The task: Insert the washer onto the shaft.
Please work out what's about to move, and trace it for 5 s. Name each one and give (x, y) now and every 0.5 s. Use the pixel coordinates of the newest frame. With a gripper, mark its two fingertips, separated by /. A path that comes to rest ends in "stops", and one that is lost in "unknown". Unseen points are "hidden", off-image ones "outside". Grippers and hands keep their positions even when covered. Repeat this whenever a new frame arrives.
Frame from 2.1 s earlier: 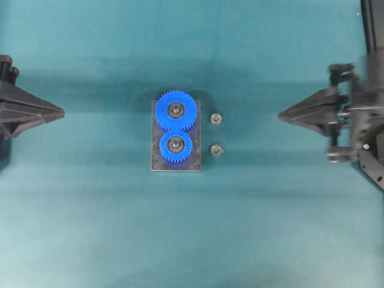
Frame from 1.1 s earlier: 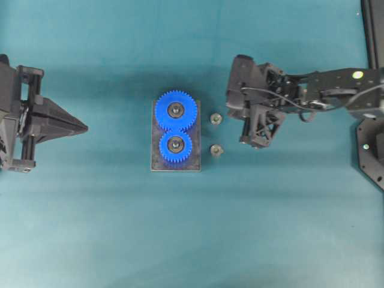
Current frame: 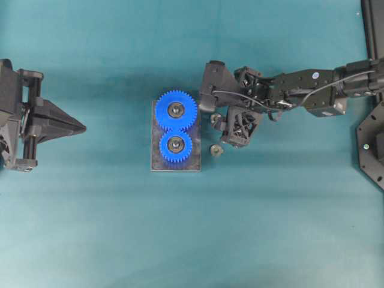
small metal washer: (216, 119) (216, 119) (208, 110) (184, 104) (179, 107) (177, 109) stops
right gripper: (214, 112)/(215, 125) (213, 114)/(214, 123) (207, 106)/(208, 115) (182, 100)/(184, 109) (178, 103)/(180, 112) (175, 105)/(178, 114) (175, 105)/(178, 114) (177, 104)/(179, 115) (178, 103)/(181, 116) (211, 133)/(213, 147) (218, 148)/(219, 165)

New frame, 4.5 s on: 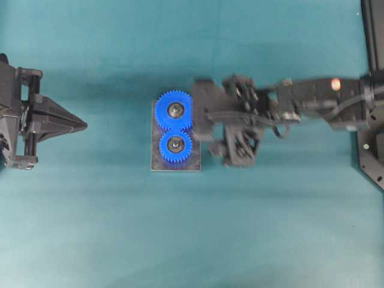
small metal washer: (217, 150) (217, 150) (217, 150) (218, 149) (202, 144) (186, 144) (176, 145) stops
right gripper: (211, 133)/(213, 148) (218, 148)/(219, 165) (216, 146)/(217, 161) (217, 144)/(218, 153) (201, 140)/(202, 149) (185, 140)/(186, 149) (176, 140)/(176, 149) (175, 139)/(175, 151) (176, 137)/(177, 152) (191, 123)/(192, 136) (212, 115)/(212, 125)

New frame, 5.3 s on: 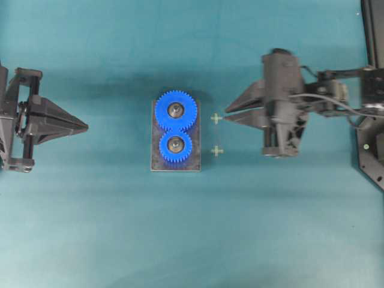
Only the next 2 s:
left gripper: (88, 125)/(88, 128) (83, 122)/(83, 125) (78, 122)/(78, 124) (73, 121)/(73, 124) (70, 121)/(70, 124)
right gripper: (225, 110)/(224, 118) (252, 117)/(252, 119) (269, 116)/(269, 119) (286, 116)/(286, 118) (296, 115)/(296, 118)

